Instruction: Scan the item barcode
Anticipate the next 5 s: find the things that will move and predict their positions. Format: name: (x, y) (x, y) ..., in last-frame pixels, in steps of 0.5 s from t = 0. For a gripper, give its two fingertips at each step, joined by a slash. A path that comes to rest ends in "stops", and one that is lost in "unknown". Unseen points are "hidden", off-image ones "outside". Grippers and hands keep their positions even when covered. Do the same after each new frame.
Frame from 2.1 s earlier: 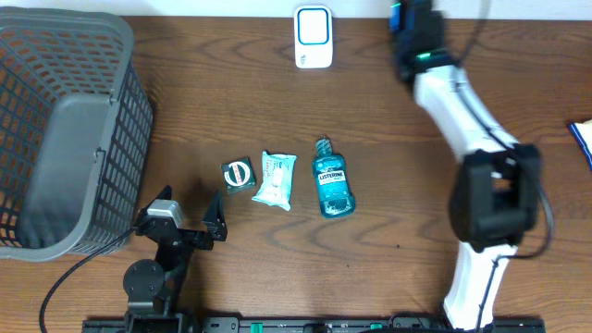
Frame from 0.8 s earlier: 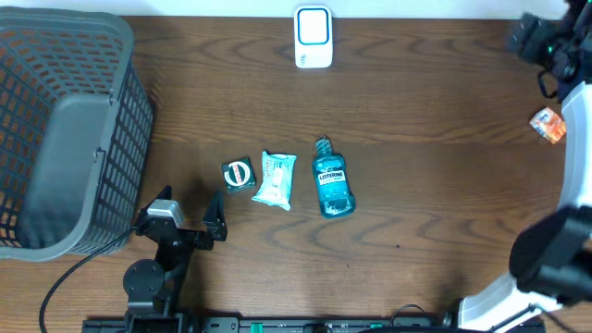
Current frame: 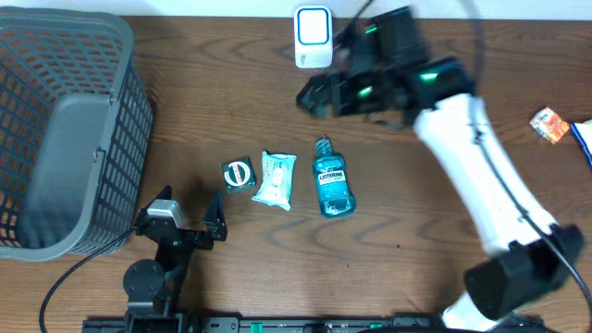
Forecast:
pale teal wipes pack: (275, 180) (275, 180) (275, 180) (283, 183) (292, 186) (300, 186) (303, 179) (297, 172) (304, 154) (313, 86) hidden
robot's right gripper: (298, 104)/(338, 100) (280, 163)/(311, 156) (262, 182)/(292, 172) (263, 173)/(289, 165) (292, 188)/(302, 184) (285, 191)/(285, 191) (293, 173)/(293, 173) (286, 167)/(286, 167) (294, 159)/(294, 159) (310, 62)/(310, 62) (309, 18)/(309, 18)

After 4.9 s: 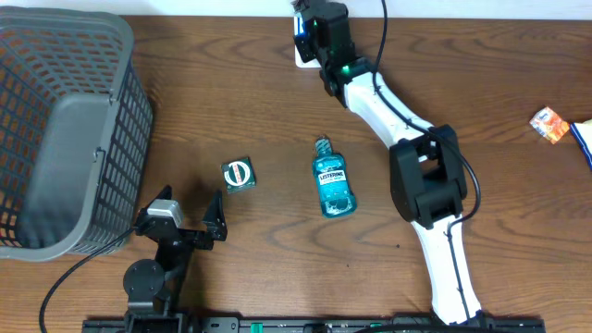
small orange packet: (549, 125) (549, 125) (549, 125) hidden (554, 140) stops
pale teal wipes pack: hidden hidden (466, 44) (531, 88) stops
robot's right gripper: (307, 20)/(307, 20) (333, 28)/(333, 28) (498, 55)/(498, 55) (506, 67)/(553, 73) (411, 72)/(457, 78) (328, 137)/(375, 130) (314, 182)/(346, 170) (324, 191)/(346, 182) (336, 182)/(346, 177) (329, 188)/(339, 183) (323, 188)/(336, 181)

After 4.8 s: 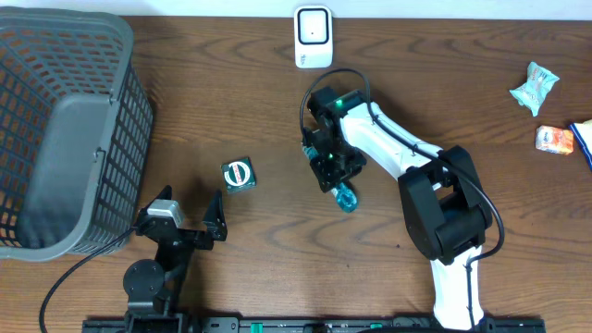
blue Listerine mouthwash bottle: (330, 178) (330, 178) (330, 178) (330, 178) (330, 178) (329, 177) (319, 181) (308, 185) (298, 166) (289, 111) (295, 65)
robot's right gripper: (324, 189)/(337, 182) (319, 181)/(334, 172) (320, 169)/(338, 160) (320, 166)/(363, 145) (326, 201)/(359, 182) (337, 202)/(345, 196) (334, 211)/(343, 204) (323, 211)/(329, 202) (319, 220)/(322, 209) (311, 142)/(318, 130) (319, 79)/(325, 68)

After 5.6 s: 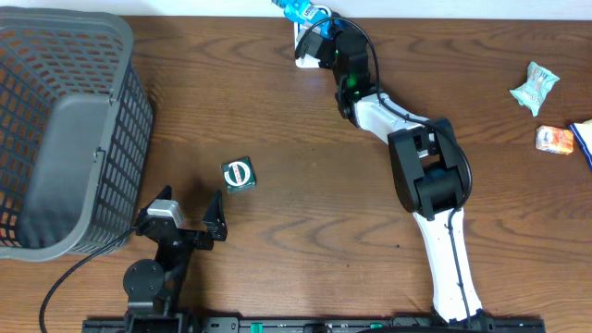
pale teal wipes pack: (535, 88) (535, 88) (535, 88) hidden (546, 81) stops
blue Listerine mouthwash bottle: (307, 14) (337, 11) hidden hidden (508, 88) stops
dark green box with round white logo: (239, 175) (239, 175) (239, 175) (239, 175) (239, 175) (239, 175) (239, 175) hidden hidden (272, 161) (272, 161)
robot's right gripper: (328, 25)/(333, 15) (384, 23)/(390, 13) (514, 86)/(526, 80) (503, 104)/(541, 96) (444, 59)/(490, 60) (260, 120)/(294, 112) (217, 169)/(252, 149) (240, 186)/(258, 173) (273, 176)/(301, 149) (252, 151)/(295, 150) (258, 139)/(297, 153)

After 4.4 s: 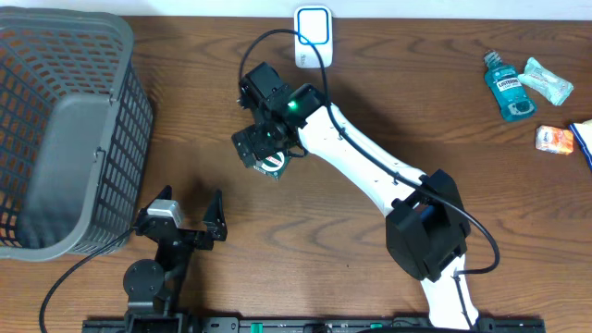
dark green box with round white logo: (272, 161) (272, 161) (272, 161) (281, 176) (303, 184) (321, 180) (336, 172) hidden hidden hidden hidden
robot's right gripper: (246, 155)/(286, 142) (255, 135)/(295, 149) (262, 151)/(298, 164) (270, 168)/(291, 172) (302, 183)/(323, 183) (321, 179)/(343, 180) (323, 175)/(344, 174) (312, 56)/(334, 54) (296, 13)/(316, 7) (300, 23)/(320, 15) (390, 72)/(409, 59)

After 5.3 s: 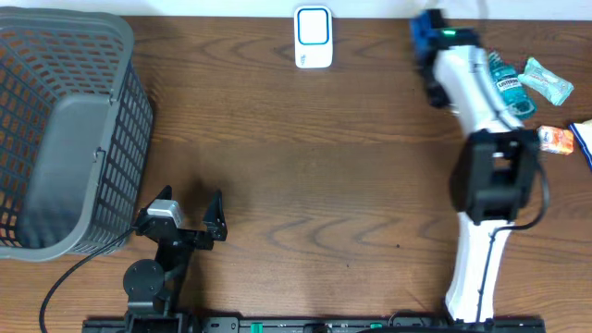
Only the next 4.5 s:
dark green box with round white logo: (455, 104) (512, 136) (524, 142) stops
robot's right gripper: (461, 102)/(484, 94) (506, 139)/(552, 147) (526, 68)/(579, 90) (556, 98)/outside (567, 175)/outside (501, 161)/(573, 165) (469, 175)/(530, 177) (446, 184)/(496, 187) (443, 186)/(492, 191) (443, 186)/(492, 191)

